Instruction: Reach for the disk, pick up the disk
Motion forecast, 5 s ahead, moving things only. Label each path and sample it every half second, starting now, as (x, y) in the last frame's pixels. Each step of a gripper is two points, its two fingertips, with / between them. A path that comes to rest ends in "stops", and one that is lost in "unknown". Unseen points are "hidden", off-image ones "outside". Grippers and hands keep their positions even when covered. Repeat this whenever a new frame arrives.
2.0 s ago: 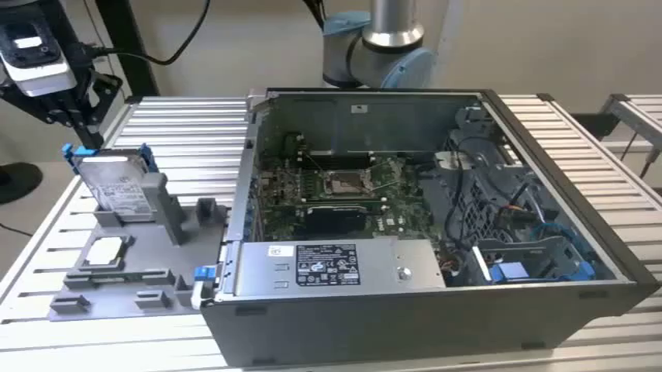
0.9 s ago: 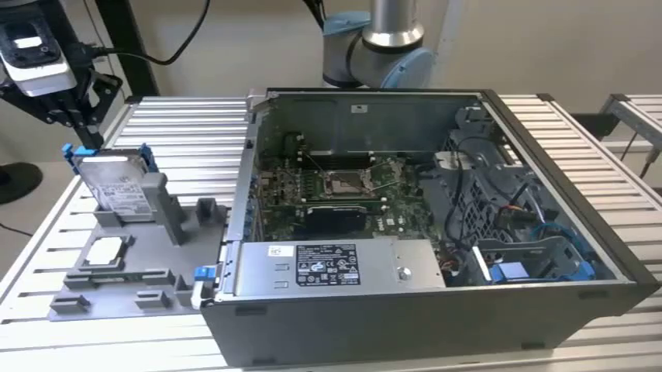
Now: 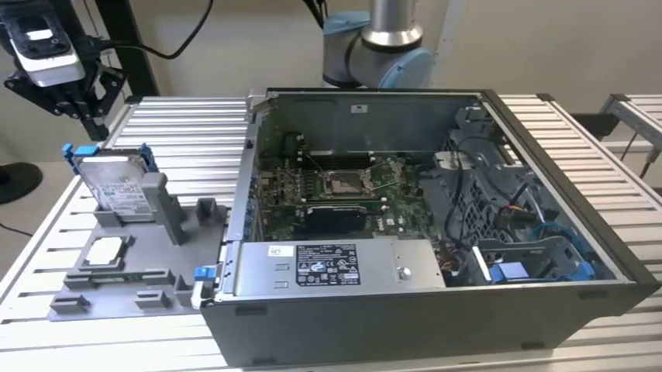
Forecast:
gripper: (105, 140)/(105, 140) (102, 134)/(102, 134) (86, 135)/(86, 135) (80, 136)/(80, 136) stops

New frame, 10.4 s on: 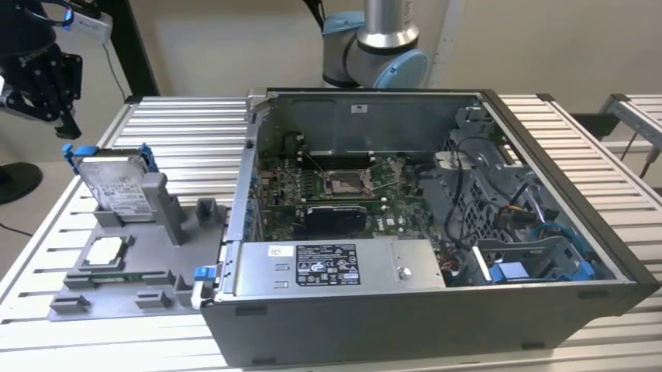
gripper: (73, 139)/(73, 139) (73, 139)/(73, 139) (86, 112)/(49, 152) (86, 112)/(49, 152) (87, 112)/(49, 152) (89, 116)/(52, 156) (91, 120)/(58, 160) (94, 124)/(63, 164) (96, 128)/(68, 168) (99, 131)/(72, 171) (102, 136)/(76, 176)

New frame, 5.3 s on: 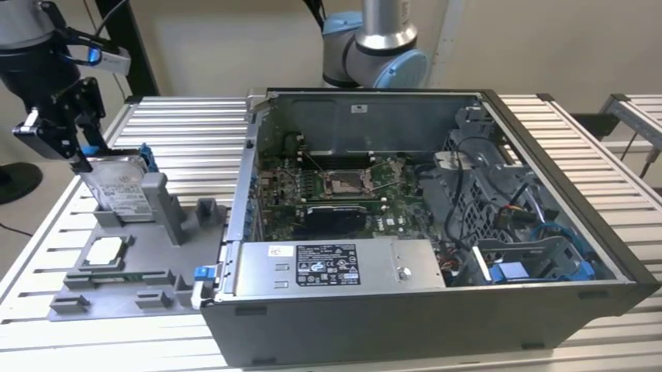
gripper: (104, 138)/(78, 179) (106, 143)/(81, 183) (106, 147)/(82, 187) (108, 152)/(84, 192) (111, 156)/(87, 196) (113, 160)/(90, 201) (114, 162)/(91, 202) (107, 187)/(107, 187) stops

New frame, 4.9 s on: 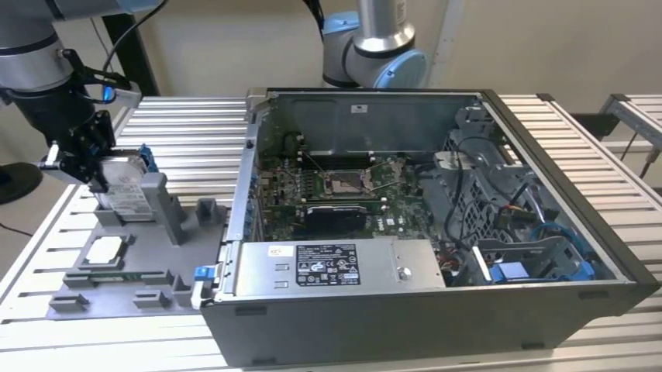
hard disk in blue caddy: (118, 183) (118, 183) (118, 183) (118, 183) (118, 183) (118, 183) (117, 180) (116, 177) (115, 174) (114, 170) (113, 166)
gripper: (107, 187)/(107, 187) (107, 187)/(107, 187) (107, 187)/(107, 187) (107, 187)/(107, 187) (107, 187)/(107, 187) (107, 187)/(107, 187) (106, 185)/(106, 185) (103, 180)/(103, 180) (100, 174)/(100, 174) (97, 169)/(97, 169) (95, 166)/(95, 166)

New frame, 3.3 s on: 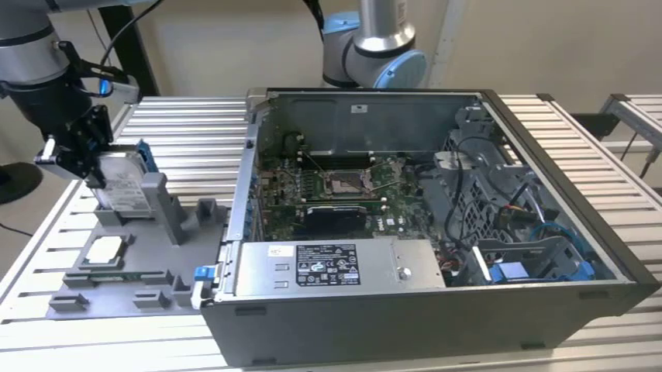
hard disk in blue caddy: (117, 179) (116, 175) (115, 171) (113, 167) (112, 164) (111, 160) (110, 156) (108, 153) (107, 149) (105, 145) (104, 141)
gripper: (104, 182)/(104, 182) (101, 176)/(101, 176) (98, 171)/(98, 171) (96, 167)/(96, 167) (94, 164)/(94, 164) (92, 161)/(92, 161) (90, 157)/(90, 157) (88, 153)/(88, 153) (86, 150)/(86, 150) (83, 146)/(83, 146) (81, 142)/(81, 142)

